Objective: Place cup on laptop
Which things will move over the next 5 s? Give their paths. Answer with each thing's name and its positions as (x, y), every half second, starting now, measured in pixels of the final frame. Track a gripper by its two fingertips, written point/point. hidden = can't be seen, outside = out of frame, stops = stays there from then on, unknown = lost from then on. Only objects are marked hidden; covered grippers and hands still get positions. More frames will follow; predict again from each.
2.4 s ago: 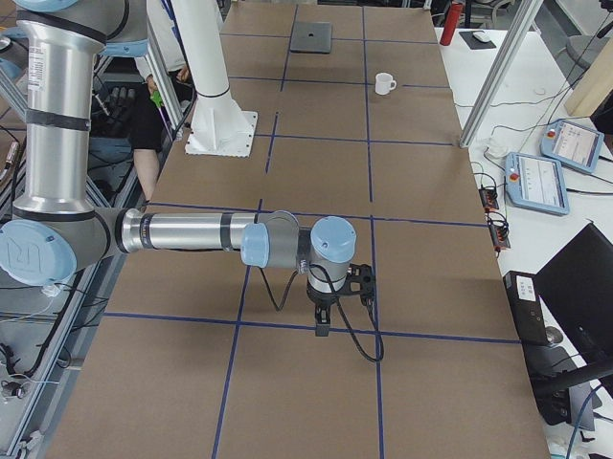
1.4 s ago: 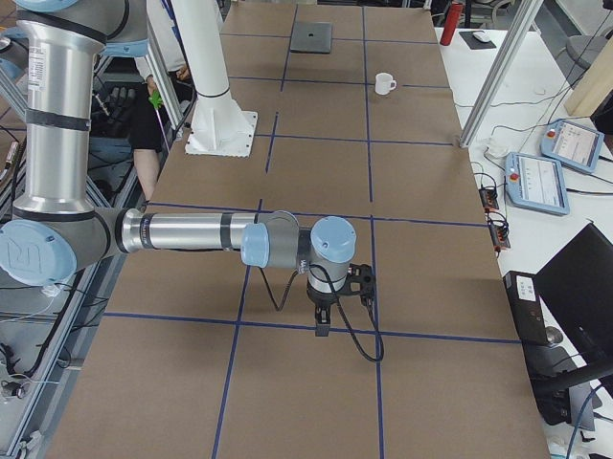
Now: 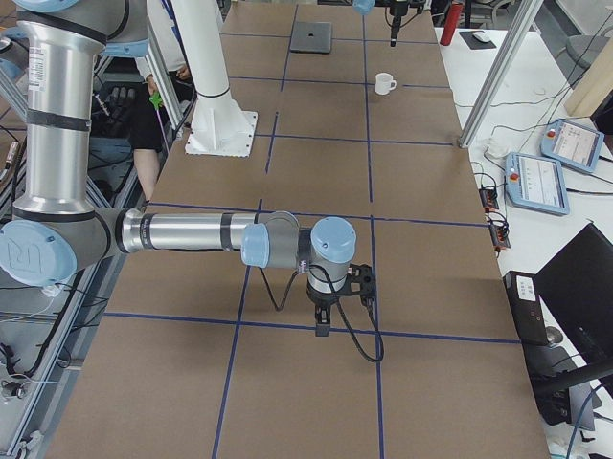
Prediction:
white mug: (384, 83) (384, 83) (384, 83) (382, 84) (380, 84) (376, 62) (371, 41) (363, 21) (339, 13) (322, 12) (317, 19)
robot's left gripper: (393, 41)/(390, 49) (402, 64)/(401, 74) (395, 79)/(394, 90) (390, 85)/(389, 94) (387, 91)/(387, 93) (392, 83)/(392, 85) (392, 58)/(392, 60) (370, 27)/(370, 29) (341, 17)/(341, 19) (326, 20)/(326, 22) (324, 26)/(323, 28)

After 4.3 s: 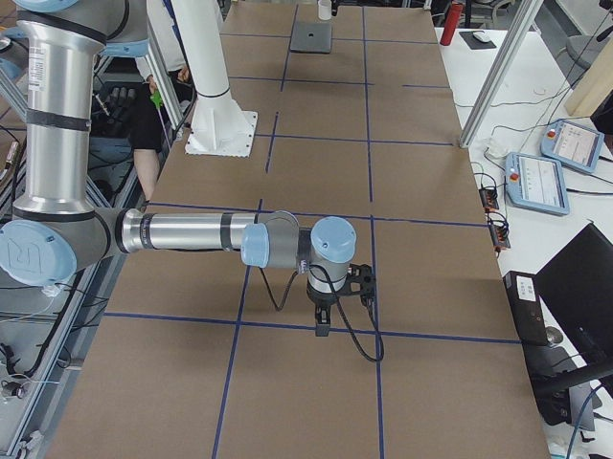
white mug: (326, 9) (318, 17) (315, 21) (314, 25) stops
robot's left gripper: (330, 18)/(329, 19) (325, 23)/(325, 25) (321, 30)/(321, 32) (319, 33)/(319, 34) (320, 30)/(319, 36) (326, 24)/(323, 31) outside/(330, 7) outside stops

